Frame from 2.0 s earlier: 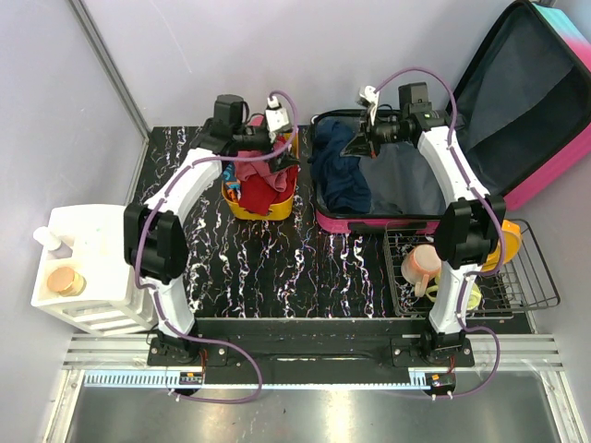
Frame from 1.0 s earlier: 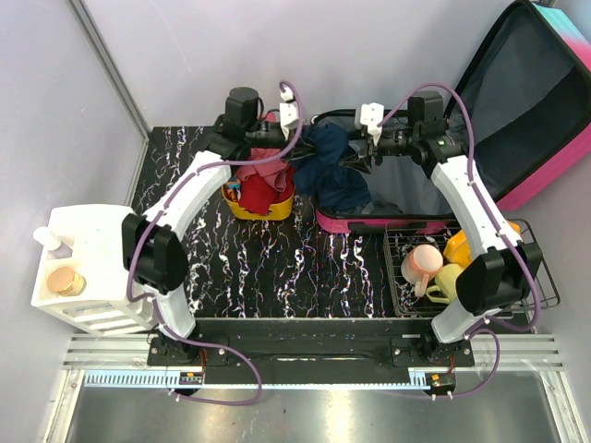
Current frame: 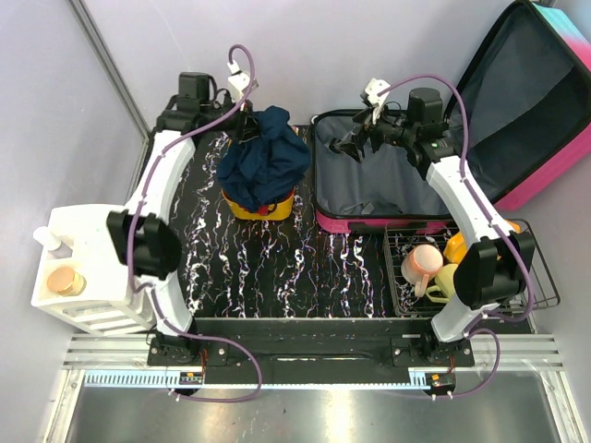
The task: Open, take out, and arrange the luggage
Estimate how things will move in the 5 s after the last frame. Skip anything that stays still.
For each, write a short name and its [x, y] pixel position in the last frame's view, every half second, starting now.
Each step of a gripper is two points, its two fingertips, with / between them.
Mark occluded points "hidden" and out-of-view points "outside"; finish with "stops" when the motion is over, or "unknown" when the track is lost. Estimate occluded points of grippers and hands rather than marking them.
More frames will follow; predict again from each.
small black round jar: [336, 145] [336, 145] [336, 145] [336, 145] [336, 145] [336, 146] [335, 140] [335, 128] [325, 134] [319, 140] [314, 145]
robot's left gripper: [260, 129]/[262, 130] [249, 134]/[263, 140] [225, 92]/[251, 108] [220, 89]/[248, 107] [222, 94]/[249, 111] [222, 95]/[249, 112] [226, 95]/[252, 113] [249, 106]/[268, 129] [303, 133]/[312, 166] [310, 123]/[318, 158] [314, 131]/[320, 161]
robot's right gripper: [337, 145]/[353, 120] [339, 147]/[360, 137] [337, 142]/[359, 140] [335, 150]/[355, 139] [330, 153]/[342, 140] [332, 151]/[337, 145] [336, 147]/[341, 141] [341, 123]/[347, 121] [330, 133]/[333, 133] [325, 140]/[328, 140] [316, 146]/[318, 145]

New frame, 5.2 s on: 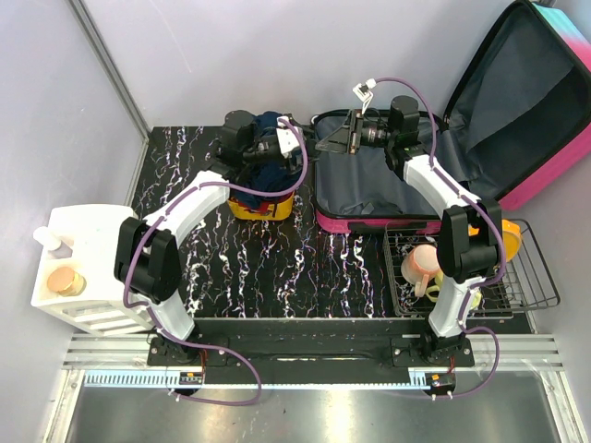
small black round jar: [312, 146] [311, 146] [263, 145] hidden hidden hidden hidden hidden hidden hidden hidden
robot's left gripper: [314, 133]/[320, 157] [314, 136]/[319, 153] [267, 133]/[275, 145] [172, 172]/[188, 183] [125, 240]/[146, 246] [108, 258]/[130, 261] [102, 270]/[124, 268] [94, 272]/[116, 267] [90, 272]/[123, 268] [71, 257]/[116, 253] [93, 211]/[133, 215]
robot's right gripper: [316, 147]/[317, 146] [315, 146]/[318, 144] [317, 125]/[328, 118] [318, 126]/[329, 118] [310, 124]/[321, 117] [301, 128]/[312, 121] [302, 132]/[312, 125] [302, 134]/[312, 127] [302, 134]/[312, 127] [301, 132]/[311, 127] [302, 140]/[312, 134]

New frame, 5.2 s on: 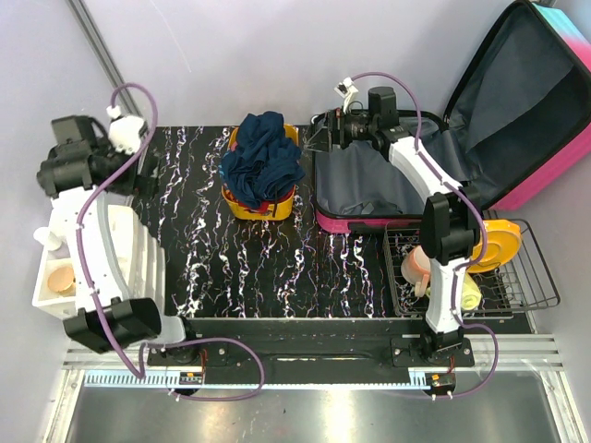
navy blue garment: [262, 162] [262, 162] [262, 162] [262, 162] [262, 162] [238, 154] [206, 146] [189, 144] [187, 146] [180, 150] [160, 155]
yellow basket: [261, 175] [261, 175] [261, 175] [261, 175] [261, 175] [243, 169] [216, 161] [202, 158] [200, 159] [191, 164] [170, 169]
robot's left gripper: [122, 179]/[158, 189] [197, 126]/[224, 140] [232, 154]/[257, 166] [286, 122]/[299, 150] [301, 159]/[305, 185] [275, 153]/[279, 178] [215, 151]/[224, 174] [229, 149]/[241, 165] [228, 162]/[235, 166] [221, 162]/[221, 162] [196, 157]/[196, 157]
robot's right gripper: [305, 147]/[317, 141] [335, 134]/[353, 125] [364, 162]/[386, 155] [364, 163]/[387, 156] [366, 163]/[388, 156] [368, 164]/[390, 157] [367, 161]/[389, 155] stops

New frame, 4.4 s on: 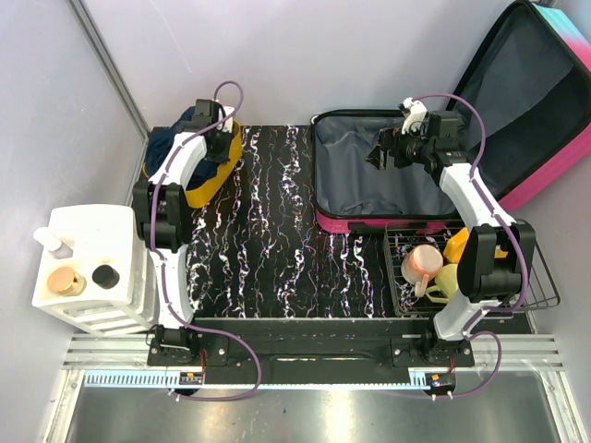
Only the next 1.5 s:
navy blue garment: [184, 149] [161, 155] [156, 157] [157, 158]
yellow basket: [195, 162] [171, 169] [166, 169] [166, 171]
robot's left gripper: [224, 163]/[224, 163] [197, 157]/[197, 157] [180, 151]/[208, 154] [196, 100]/[228, 113]

